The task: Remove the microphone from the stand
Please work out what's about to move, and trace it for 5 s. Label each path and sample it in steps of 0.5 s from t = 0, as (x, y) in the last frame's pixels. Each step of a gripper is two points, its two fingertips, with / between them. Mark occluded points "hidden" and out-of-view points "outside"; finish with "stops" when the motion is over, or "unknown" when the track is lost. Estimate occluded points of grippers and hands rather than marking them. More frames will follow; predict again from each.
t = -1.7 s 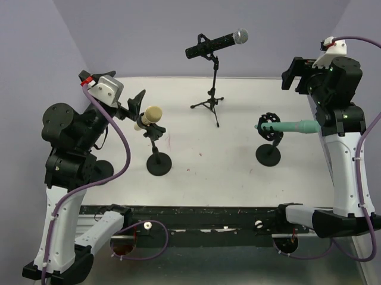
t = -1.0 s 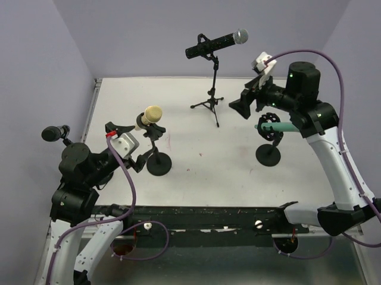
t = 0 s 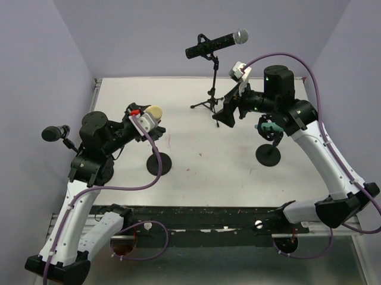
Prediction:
cream-yellow microphone: (148, 118) (162, 111) (174, 103) (181, 102) (181, 108) (182, 110) (184, 111) (185, 114) stops
black round-base stand with clip: (156, 147) (171, 146) (180, 141) (182, 136) (183, 139) (183, 141) (184, 142) (186, 144) stops
robot's left gripper: (152, 106)/(161, 120) (163, 105)/(170, 116) (179, 88)/(187, 98) (184, 86)/(197, 102) (183, 92)/(191, 116) (194, 102)/(195, 115) (195, 100)/(198, 111) (198, 104)/(202, 115) (196, 103)/(201, 121) (198, 106)/(202, 122) (199, 109)/(201, 120)
robot's right gripper: (213, 116)/(224, 98) (210, 110)/(223, 94) (210, 105)/(224, 91) (210, 108)/(225, 95) (210, 111)/(224, 97) (209, 117)/(221, 101) (205, 122)/(211, 103) (198, 131)/(198, 111) (193, 137)/(194, 117) (193, 134)/(196, 114) (191, 132)/(194, 115)

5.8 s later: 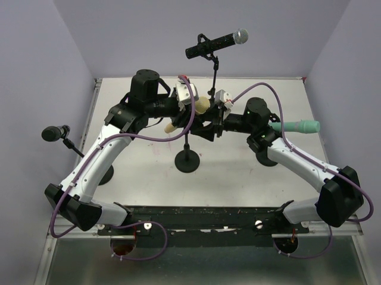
cream-yellow microphone: (187, 116) (187, 116) (187, 115) (188, 116) (188, 115) (188, 115) (188, 114) (188, 109) (186, 77) (151, 104) (139, 147)
robot's left gripper: (199, 108)/(202, 118) (199, 109)/(202, 118) (202, 107)/(205, 119) (204, 108)/(206, 120) (204, 108)/(206, 119) (203, 106)/(206, 117) (202, 105)/(205, 115) (200, 99)/(205, 109) (199, 69)/(205, 83) (149, 65)/(161, 73) (143, 138)/(153, 142)

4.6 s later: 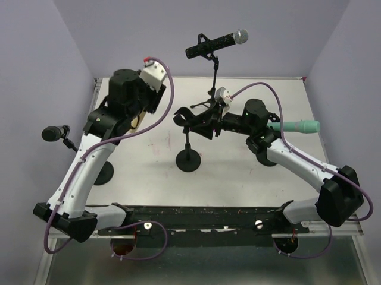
cream-yellow microphone: (142, 111) (138, 157) (140, 166) (141, 169) stops
black round-base stand with clip: (188, 143) (189, 143) (189, 143) (189, 143) (189, 143) (189, 143) (189, 143) (189, 142) (190, 138) (192, 133) (191, 133)
robot's left gripper: (148, 89)/(159, 95) (142, 142)/(152, 145) (139, 155)/(148, 156) (137, 159)/(150, 160) (135, 155)/(151, 156) (152, 123)/(166, 132) (172, 131)/(181, 144) (177, 139)/(187, 150) (187, 141)/(193, 149) (193, 142)/(193, 142) (186, 137)/(188, 139)
robot's right gripper: (191, 127)/(194, 118) (191, 129)/(197, 115) (193, 129)/(198, 114) (193, 127)/(198, 112) (193, 127)/(199, 111) (193, 122)/(199, 103) (187, 125)/(191, 107) (185, 121)/(189, 112) (189, 117)/(194, 110) (196, 112)/(202, 107) (205, 108)/(211, 106)

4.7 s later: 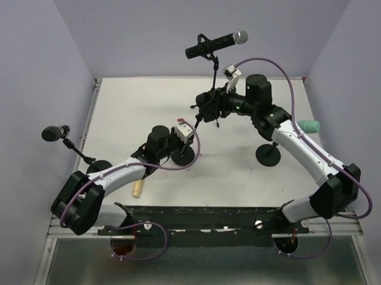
black round-base stand with clip: (193, 131) (191, 135) (190, 137) (190, 138) (190, 144) (190, 152) (191, 148) (193, 142) (195, 142) (195, 145) (195, 142)
robot's left gripper: (191, 139)/(192, 140) (184, 134)/(191, 142) (194, 140)/(194, 143) (192, 138)/(194, 140) (190, 134)/(195, 143) (191, 147)/(192, 157) (191, 158)/(191, 159) (191, 139)/(193, 142) (193, 131)/(197, 143) (192, 148)/(193, 154) (194, 149)/(195, 150)
robot's right gripper: (200, 109)/(206, 105) (206, 111)/(211, 108) (206, 122)/(209, 115) (207, 115)/(212, 113) (211, 118)/(216, 116) (213, 132)/(215, 125) (213, 129)/(217, 124) (219, 117)/(225, 118) (219, 121)/(224, 119) (219, 126)/(223, 120) (220, 121)/(225, 118)

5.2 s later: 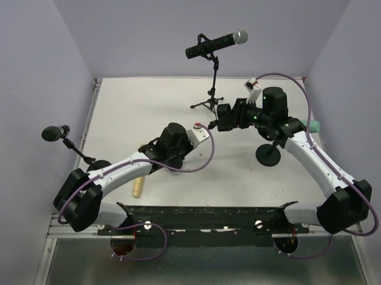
black round-base stand with clip: (195, 140) (195, 140) (194, 144) (195, 144) (195, 140) (194, 142) (197, 139) (205, 130) (210, 131) (208, 134) (207, 136)
robot's left gripper: (191, 143)/(193, 145) (191, 141)/(195, 149) (195, 146)/(195, 149) (195, 147)/(196, 150) (193, 139)/(196, 142) (197, 142)/(199, 148) (198, 141)/(200, 145) (200, 134)/(208, 146) (196, 136)/(204, 148) (203, 123)/(208, 133) (200, 111)/(205, 121)
robot's right gripper: (221, 119)/(227, 119) (222, 118)/(227, 117) (220, 124)/(224, 120) (219, 120)/(224, 118) (221, 117)/(226, 116) (218, 119)/(222, 116) (219, 114)/(224, 112) (223, 107)/(228, 103) (219, 112)/(224, 105) (210, 119)/(213, 112) (209, 120)/(212, 112)

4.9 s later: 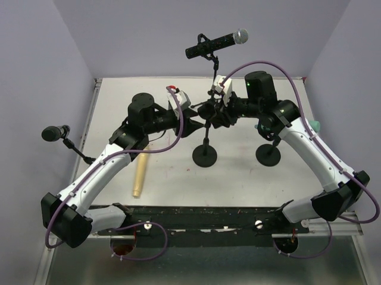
black round-base stand with clip: (207, 136) (207, 136) (206, 140) (205, 144) (193, 137) (176, 120) (169, 109) stops
robot's left gripper: (199, 115)/(204, 124) (204, 101)/(209, 109) (202, 111)/(207, 116) (200, 120)/(205, 125) (158, 98)/(176, 110) (132, 106)/(151, 113) (135, 111)/(151, 117) (138, 108)/(153, 116) (155, 79)/(168, 95) (183, 56)/(195, 73) (186, 38)/(199, 55)
robot's right gripper: (209, 120)/(213, 112) (209, 120)/(212, 112) (208, 128)/(211, 120) (208, 137)/(211, 129) (196, 125)/(199, 119) (172, 108)/(177, 102) (164, 95)/(170, 90) (167, 90)/(177, 81) (206, 89)/(217, 80) (223, 71)/(239, 64) (222, 60)/(235, 59)

